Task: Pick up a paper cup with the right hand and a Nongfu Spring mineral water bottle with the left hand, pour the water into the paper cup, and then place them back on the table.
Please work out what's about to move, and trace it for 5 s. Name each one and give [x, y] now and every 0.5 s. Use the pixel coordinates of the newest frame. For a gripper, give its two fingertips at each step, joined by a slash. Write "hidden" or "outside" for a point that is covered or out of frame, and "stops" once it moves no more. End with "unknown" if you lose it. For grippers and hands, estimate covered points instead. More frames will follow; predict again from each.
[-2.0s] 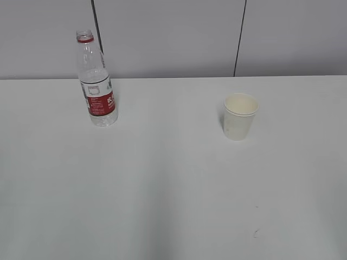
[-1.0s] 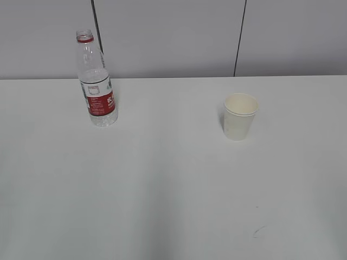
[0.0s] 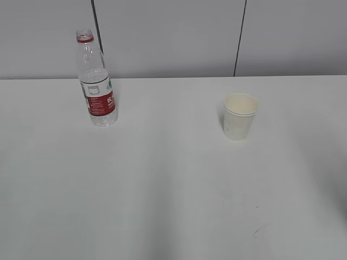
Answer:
white paper cup: [240, 116] [240, 116] [240, 116] [240, 116] [240, 116] [237, 115] [232, 115] [230, 113] [228, 105] [225, 96] [221, 98]
robot's right gripper: outside outside [278, 136]/[307, 128] [255, 134]/[279, 124] [243, 130]/[264, 120] [224, 124]/[245, 114] [212, 119]/[232, 111] [214, 116]/[231, 110] [210, 109]/[226, 102] [206, 98]/[222, 90] [201, 102]/[217, 93]

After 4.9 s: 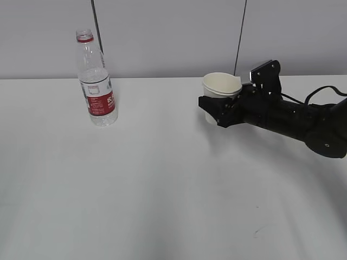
clear water bottle with red label: [96, 83] [96, 83] [96, 83] [96, 83] [96, 83] [96, 83] [100, 82] [111, 82] [116, 76] [116, 74] [113, 74]
white paper cup: [221, 97] [220, 98] [221, 100] [221, 101] [221, 102] [221, 102] [220, 104] [216, 108] [193, 112] [167, 114] [162, 110]
robot's left gripper: outside outside [44, 91]/[75, 97] [71, 93]/[98, 96] [87, 90]/[112, 92] [96, 88]/[118, 89] [100, 89]/[115, 90] [111, 88]/[124, 92] [115, 72]/[128, 80] [122, 65]/[132, 78] [122, 65]/[131, 79]
robot's right gripper: [202, 101]/[217, 93] [202, 102]/[217, 94] [202, 104]/[217, 96] [203, 105]/[218, 97] [203, 105]/[218, 97] [203, 105]/[218, 97] [203, 105]/[218, 97] [199, 112]/[213, 102] [179, 116]/[192, 104] [147, 119]/[160, 106] [144, 117]/[158, 105]

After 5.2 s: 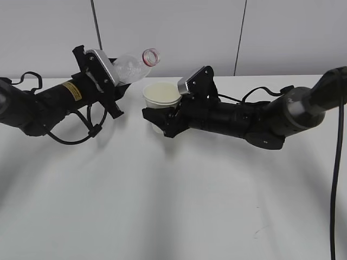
clear water bottle with red label: [112, 74] [108, 71] [109, 68] [109, 66] [109, 66] [108, 66] [108, 65] [111, 65] [113, 64] stops
white paper cup: [163, 108] [163, 107] [162, 106] [161, 108] [161, 112] [161, 115] stops
robot's left gripper: [123, 62]/[131, 77] [115, 58]/[123, 73] [114, 55]/[122, 70] [115, 53]/[122, 68] [115, 51]/[122, 67] [114, 51]/[120, 66] [113, 50]/[120, 65] [117, 51]/[122, 66] [117, 47]/[122, 62] stops
robot's right gripper: [147, 112]/[161, 100] [147, 111]/[161, 99] [145, 110]/[159, 97] [145, 115]/[158, 102] [147, 118]/[160, 106] [146, 122]/[159, 108] stops

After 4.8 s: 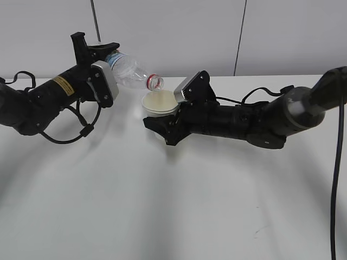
clear water bottle with red label: [115, 65] [115, 65] [114, 65] [115, 65] [115, 65] [115, 65] [115, 65] [114, 64] [114, 64] [113, 64] [108, 61]

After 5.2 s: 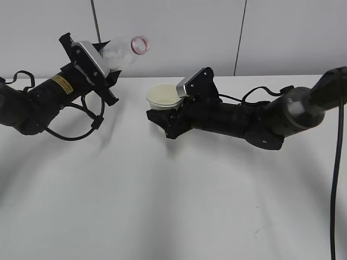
clear water bottle with red label: [105, 60] [106, 58] [111, 66] [118, 68] [123, 69] [123, 69] [123, 69] [123, 69] [123, 71] [122, 72] [119, 73]
white paper cup: [165, 108] [188, 93] [229, 86] [229, 93] [229, 98] stops
robot's left gripper: [113, 46]/[123, 60] [108, 59]/[120, 67] [117, 73]/[129, 78] [129, 77]/[140, 82] [129, 77]/[140, 82] [129, 78]/[140, 83] [129, 78]/[140, 83] [129, 78]/[140, 83] [128, 80]/[140, 85] [128, 80]/[140, 85] [122, 76]/[134, 79]
robot's right gripper: [151, 113]/[165, 101] [176, 97]/[191, 88] [213, 89]/[228, 83] [215, 96]/[230, 90] [214, 99]/[229, 92] [212, 101]/[227, 93] [211, 103]/[229, 94] [214, 107]/[233, 98] [220, 115]/[238, 107] [229, 116]/[248, 109] [243, 91]/[265, 83]

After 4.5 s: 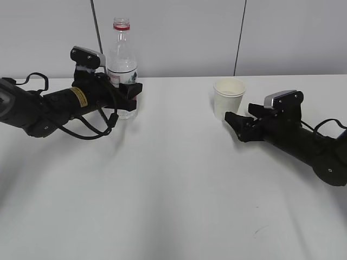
clear water bottle with red label: [123, 72] [119, 73] [115, 74] [117, 76] [119, 78] stops
robot's left gripper: [128, 80]/[140, 85] [122, 76]/[134, 79] [120, 82]/[132, 85] [124, 85]/[135, 87] [120, 84]/[139, 88] [115, 98]/[134, 103] [95, 103]/[116, 108] [64, 60]/[92, 68] [55, 64]/[84, 71] [19, 80]/[54, 84] outside/[2, 179]
robot's right gripper: [228, 116]/[247, 109] [243, 91]/[264, 84] [251, 103]/[273, 94] [246, 109]/[266, 100] [245, 110]/[266, 100] [245, 110]/[266, 100] [248, 120]/[270, 113] [257, 88]/[280, 84] [288, 108]/[318, 100] [295, 99]/[320, 90] [302, 97]/[331, 88]

